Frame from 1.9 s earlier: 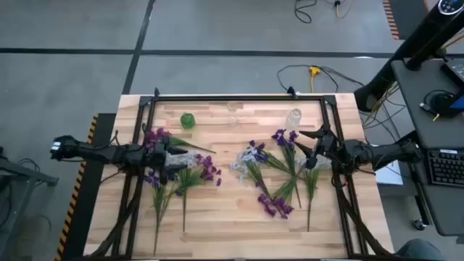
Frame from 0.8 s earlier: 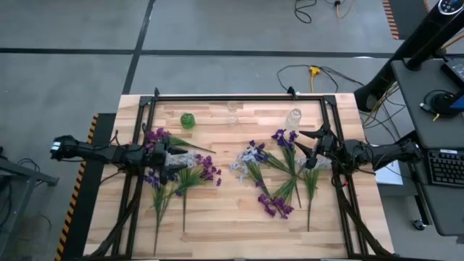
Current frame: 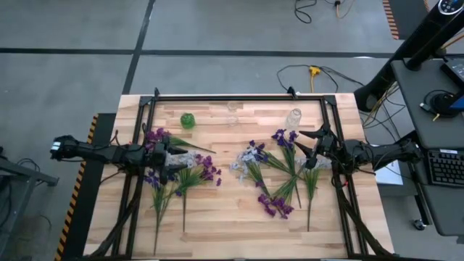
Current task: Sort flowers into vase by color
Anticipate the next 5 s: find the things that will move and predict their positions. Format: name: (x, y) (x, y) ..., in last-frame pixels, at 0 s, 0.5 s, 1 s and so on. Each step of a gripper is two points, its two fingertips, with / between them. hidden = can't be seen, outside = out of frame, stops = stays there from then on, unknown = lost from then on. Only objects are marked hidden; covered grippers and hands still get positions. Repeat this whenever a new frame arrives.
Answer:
robot's left gripper: (188, 153)/(188, 166) (188, 153)/(188, 166) (188, 153)/(188, 166) (184, 143)/(182, 153) (186, 142)/(186, 151) (188, 141)/(190, 150) (190, 139)/(191, 150) (200, 144)/(201, 159) (202, 146)/(203, 161) (200, 141)/(203, 156) (201, 141)/(205, 156)
robot's right gripper: (293, 144)/(297, 134) (293, 144)/(297, 134) (293, 144)/(297, 134) (294, 141)/(297, 133) (295, 140)/(297, 133) (296, 135)/(300, 129) (292, 141)/(294, 134) (280, 144)/(284, 136) (272, 153)/(277, 143) (273, 168)/(277, 154) (274, 170)/(277, 156)

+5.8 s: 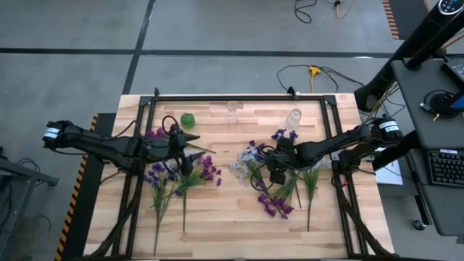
dark purple flower bunch: (268, 158) (268, 158) (268, 159) (268, 161) (266, 162) (268, 152) (271, 139) (273, 131) (276, 124) (279, 116) (277, 107)
robot's right gripper: (269, 167)/(273, 153) (272, 168)/(275, 154) (271, 170)/(274, 157) (273, 167)/(274, 162) (273, 164)/(273, 163) (271, 159)/(271, 159) (275, 146)/(275, 146) (269, 138)/(269, 138) (267, 131)/(267, 131) (276, 126)/(276, 126) (274, 118)/(274, 117)

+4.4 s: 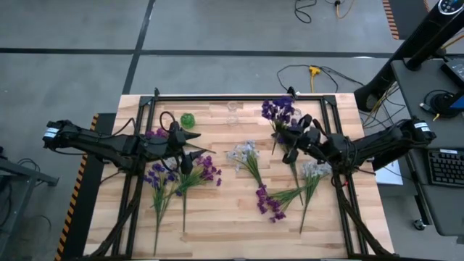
dark purple flower bunch: (278, 117) (282, 112) (257, 85) (246, 75) (237, 69) (229, 64) (225, 64) (225, 71) (222, 88) (221, 90) (221, 92)
robot's left gripper: (201, 136)/(206, 150) (202, 136)/(207, 149) (201, 135)/(207, 149) (201, 135)/(206, 149) (201, 135)/(206, 149) (201, 135)/(206, 149) (201, 135)/(206, 149) (201, 135)/(206, 149) (201, 135)/(206, 149) (201, 136)/(206, 150) (199, 159)/(201, 172)
robot's right gripper: (276, 126)/(276, 126) (278, 121)/(278, 121) (252, 98)/(252, 98) (236, 73)/(236, 73) (229, 76)/(230, 75) (229, 76)/(229, 76) (228, 78)/(229, 78) (225, 83)/(230, 78) (224, 88)/(231, 80) (233, 92)/(242, 81) (255, 100)/(263, 90)

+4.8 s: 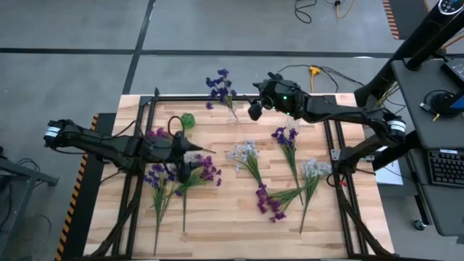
magenta flower bunch: (198, 176) (198, 176) (198, 176) (198, 176) (198, 176) (198, 176) (201, 177) (212, 184) (229, 197) (222, 194) (211, 175)
robot's left gripper: (203, 150)/(205, 164) (188, 171)/(191, 184) (182, 187)/(187, 200) (170, 185)/(178, 196) (170, 185)/(176, 195) (171, 189)/(174, 193) (174, 193)/(174, 193) (187, 200)/(187, 200) (209, 207)/(209, 207) (211, 199)/(211, 199) (216, 184)/(216, 184)
robot's right gripper: (245, 95)/(253, 85) (267, 110)/(274, 101) (269, 133)/(275, 122) (268, 137)/(273, 126) (268, 137)/(273, 126) (268, 137)/(273, 126) (268, 137)/(273, 126) (268, 138)/(273, 128) (267, 149)/(271, 138) (264, 159)/(267, 147) (256, 171)/(257, 159)

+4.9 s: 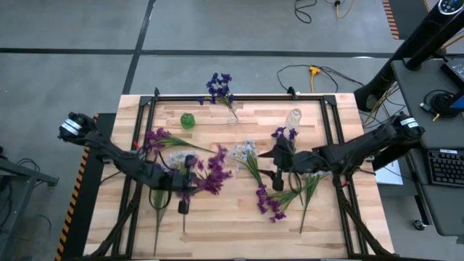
magenta flower bunch: (207, 176) (227, 172) (237, 168) (247, 163) (250, 154) (253, 155) (255, 156) (254, 157) (260, 149) (275, 114) (289, 80)
robot's left gripper: (214, 187)/(214, 187) (229, 183)/(229, 183) (244, 180)/(244, 180) (247, 178)/(247, 178) (249, 169)/(249, 169) (252, 170)/(252, 170) (252, 169)/(252, 170) (252, 169)/(252, 170) (250, 168)/(252, 178) (235, 164)/(238, 176) (225, 159)/(229, 171)
robot's right gripper: (256, 169)/(258, 157) (258, 177)/(257, 163) (258, 180)/(257, 166) (257, 181)/(255, 163) (253, 181)/(252, 162) (250, 175)/(250, 159) (250, 169)/(250, 164) (250, 167)/(250, 166) (252, 159)/(252, 157) (267, 120)/(268, 119) (285, 91)/(286, 90)

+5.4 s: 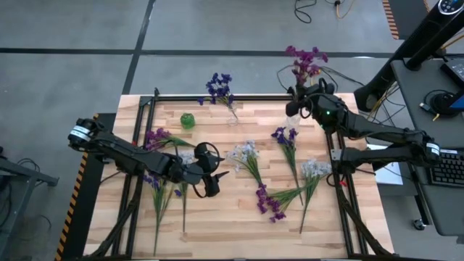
magenta flower bunch: (304, 70) (306, 72) (306, 72) (304, 72) (302, 72) (299, 73) (294, 79) (291, 84) stops
robot's left gripper: (225, 160)/(228, 171) (225, 160)/(228, 171) (226, 160)/(230, 171) (241, 168)/(247, 174) (245, 169)/(251, 174) (244, 168)/(250, 173) (244, 168)/(250, 173) (244, 169)/(250, 175) (240, 171)/(244, 180) (222, 165)/(225, 176) (217, 162)/(219, 174)
robot's right gripper: (297, 85)/(298, 85) (299, 88)/(300, 87) (299, 87)/(300, 86) (298, 87)/(299, 86) (297, 87)/(298, 87) (295, 88)/(296, 87) (293, 89)/(299, 87) (295, 93)/(304, 89) (296, 97)/(305, 93) (292, 105)/(300, 100) (273, 142)/(278, 135)

